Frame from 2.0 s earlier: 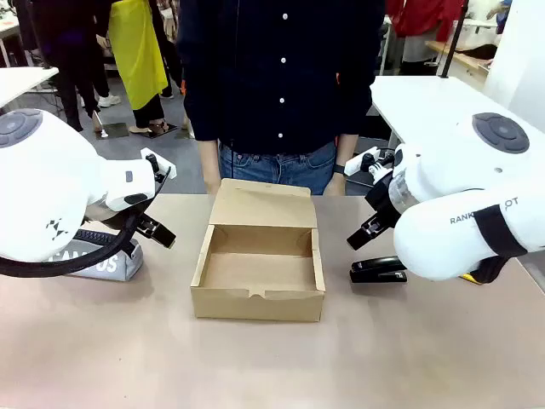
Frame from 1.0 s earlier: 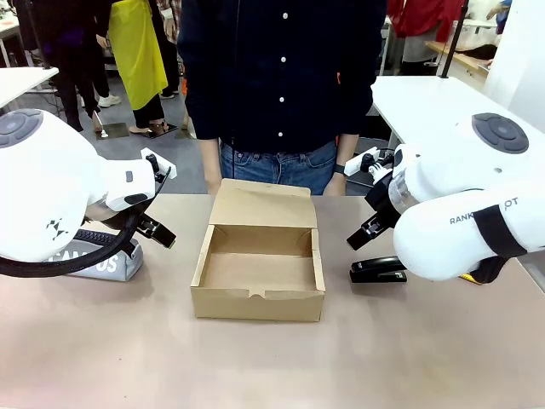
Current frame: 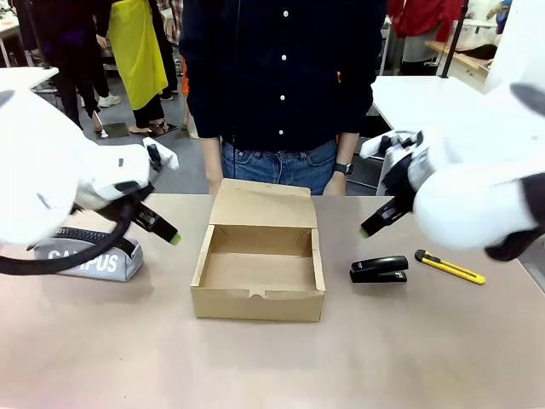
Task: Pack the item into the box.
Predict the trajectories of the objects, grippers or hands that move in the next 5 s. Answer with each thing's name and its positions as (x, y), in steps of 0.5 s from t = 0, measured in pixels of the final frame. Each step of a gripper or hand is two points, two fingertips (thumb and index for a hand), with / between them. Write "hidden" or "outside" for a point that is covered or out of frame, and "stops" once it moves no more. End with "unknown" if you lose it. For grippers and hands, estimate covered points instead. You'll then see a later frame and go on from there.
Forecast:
hand on the right: (324, 197)/(330, 210) (323, 197)/(329, 210) (321, 195)/(327, 207) (314, 185)/(317, 192) (375, 196)/(403, 211) (401, 202)/(440, 219) (402, 202)/(441, 220) (400, 202)/(439, 221) (400, 202)/(439, 220) (398, 202)/(436, 220) (397, 201)/(434, 220)
robot's left gripper: (175, 241)/(149, 222) (69, 184)/(52, 190) outside outside outside stops
robot's right gripper: (392, 215)/(363, 233) (507, 202)/(484, 191) outside outside outside outside outside (528, 211)/(508, 193) (504, 211)/(489, 229) (471, 219)/(463, 246) (470, 220)/(462, 247)

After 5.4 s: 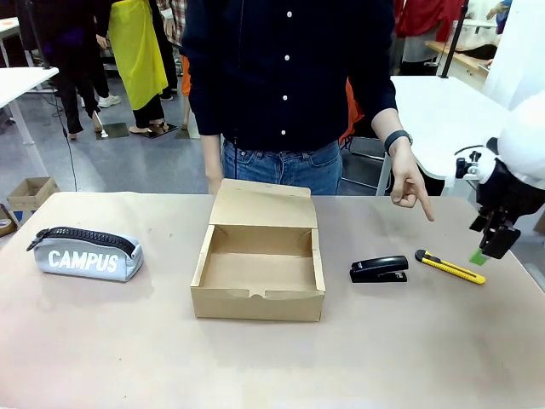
yellow utility knife: (450, 267) (450, 267) (450, 267) (450, 267) (450, 267) (452, 266) (462, 260) (472, 254) (486, 255) (478, 254) (379, 242)
hand on the left: (227, 199)/(219, 210) (227, 198)/(219, 210) (227, 198)/(220, 210) (227, 198)/(220, 210) (228, 198)/(220, 210) (228, 198)/(220, 210) (227, 199)/(219, 210) (225, 199)/(217, 211) (215, 199)/(209, 211) (205, 198)/(200, 211) (204, 197)/(199, 211)
hand on the right: (395, 201)/(432, 221) (394, 200)/(429, 220) (392, 200)/(427, 219) (391, 201)/(425, 221) (390, 202)/(423, 223) (388, 203)/(418, 222) (380, 198)/(401, 213) (372, 193)/(384, 204) (346, 196)/(354, 207) (320, 200)/(327, 212) (317, 200)/(323, 212)
robot's right gripper: (477, 231)/(477, 261) (465, 240)/(462, 266) (453, 248)/(448, 272) (447, 254)/(441, 276) (444, 265)/(441, 274) (445, 265)/(444, 268) (445, 262)/(443, 269) (458, 255)/(457, 261) (492, 253)/(494, 262) (489, 254)/(492, 263) (423, 215)/(425, 225)

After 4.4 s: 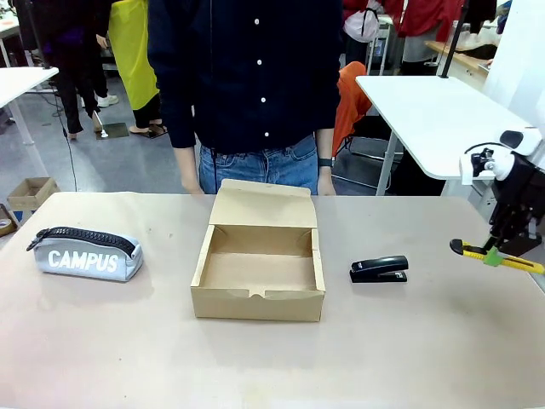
yellow utility knife: (497, 256) (399, 244) (301, 232) (272, 239) (264, 248) (263, 272) (262, 295) stops
hand on the left: (205, 198)/(200, 211) (204, 197)/(199, 211) (204, 197)/(199, 211) (211, 200)/(205, 213) (220, 203)/(212, 215) (225, 203)/(217, 215) stops
robot's right gripper: (489, 254)/(492, 263) (447, 228)/(449, 238) (296, 214)/(298, 225) (254, 244)/(253, 254) (258, 247)/(257, 257) (259, 237)/(256, 264) (260, 233)/(257, 266) (274, 226)/(272, 257) (447, 222)/(443, 227) outside (533, 259)/(529, 239)

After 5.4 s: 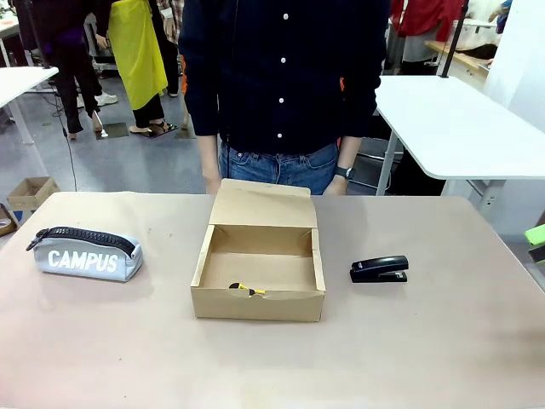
hand on the left: (224, 197)/(216, 210) outside outside (254, 218)/(233, 240) (256, 212)/(237, 234) (251, 195)/(238, 213) (225, 181)/(216, 189) (211, 185)/(204, 195) (198, 189)/(192, 201) (188, 192)/(183, 206) (192, 192)/(186, 206)
hand on the right: (322, 198)/(326, 210) outside outside (272, 221)/(291, 245) (274, 216)/(291, 239) (279, 198)/(288, 215) (308, 185)/(315, 192) (303, 189)/(309, 198) (297, 193)/(303, 204) (295, 196)/(300, 209) (306, 198)/(312, 210)
robot's left gripper: outside outside outside outside outside (99, 180)/(97, 222) (97, 177)/(95, 218) (172, 187)/(162, 224) (215, 198)/(202, 229) (225, 195)/(217, 227) (227, 192)/(224, 225)
robot's right gripper: (535, 259)/(530, 240) (535, 259)/(530, 240) (535, 259)/(530, 240) (535, 259)/(530, 240) (497, 240)/(491, 218) (390, 208)/(383, 174) (392, 204)/(386, 170) (374, 219)/(362, 189) (337, 230)/(324, 207) (312, 228)/(302, 207) (300, 215)/(293, 191)

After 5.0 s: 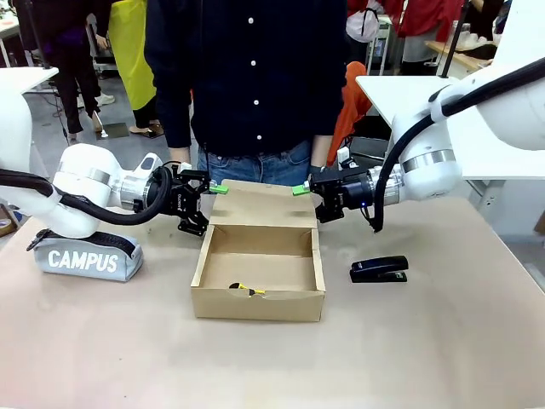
cardboard box with hinged lid: (259, 253) (259, 242) (256, 232) (256, 228) (256, 228) (256, 228) (256, 229) (255, 239) (254, 248) (253, 258) (252, 267)
hand on the left: (192, 192)/(186, 206) (215, 193)/(209, 206) (221, 193)/(215, 206) (224, 193)/(218, 206) (226, 193)/(220, 206) (227, 193)/(221, 206) stops
hand on the right: (306, 198)/(312, 210) (324, 198)/(330, 210) (328, 197)/(333, 210) (329, 197)/(334, 210) (330, 197)/(335, 210) (330, 196)/(335, 209) (330, 195)/(335, 208) (326, 196)/(331, 209) (323, 197)/(328, 210) stops
robot's left gripper: (227, 192)/(224, 225) (227, 182)/(225, 214) (224, 175)/(222, 205) (222, 168)/(221, 195) (221, 164)/(221, 190) (221, 167)/(221, 193) (223, 161)/(227, 181) (220, 167)/(234, 176) (212, 188)/(228, 191) (203, 205)/(223, 201) (190, 224)/(214, 216)
robot's right gripper: (300, 215)/(293, 191) (303, 203)/(299, 179) (307, 198)/(306, 175) (303, 198)/(304, 177) (302, 193)/(304, 174) (302, 194)/(304, 175) (299, 192)/(301, 179) (296, 184)/(294, 188) (291, 180)/(290, 191) (291, 186)/(294, 200) (299, 198)/(304, 217)

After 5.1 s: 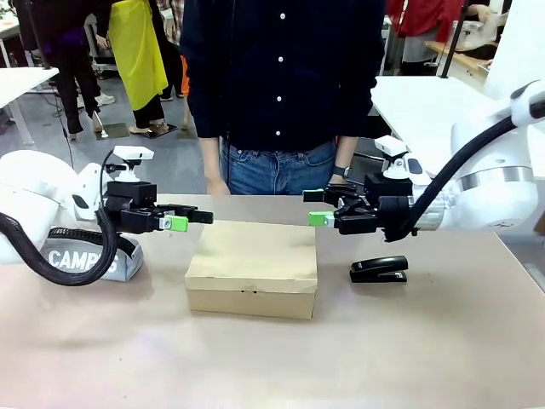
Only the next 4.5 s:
hand on the left: (229, 196)/(221, 209) (229, 196)/(221, 209) (229, 196)/(221, 209) (229, 196)/(221, 209) (230, 196)/(221, 209) (229, 196)/(221, 209) (229, 197)/(220, 209) (228, 197)/(219, 210) (227, 197)/(219, 210) (230, 184)/(229, 192)
hand on the right: (321, 198)/(326, 210) (321, 198)/(326, 210) (321, 198)/(326, 210) (321, 198)/(326, 210) (321, 198)/(326, 210) (321, 198)/(326, 210) (320, 198)/(325, 210) (319, 198)/(324, 210) (319, 198)/(324, 211) (311, 181)/(309, 191)
robot's left gripper: (189, 225)/(213, 217) (173, 221)/(197, 210) (185, 231)/(205, 218) (227, 260)/(239, 241) (224, 265)/(238, 245) (213, 260)/(230, 239) (144, 253)/(170, 240) (73, 223)/(94, 219) (87, 228)/(109, 224) (87, 228)/(109, 224)
robot's right gripper: (302, 198)/(308, 217) (329, 191)/(333, 208) (313, 211)/(315, 233) (288, 226)/(287, 253) (284, 238)/(283, 266) (293, 230)/(293, 254) (353, 230)/(362, 239) (424, 229)/(433, 229) (413, 229)/(423, 230) (413, 229)/(423, 230)

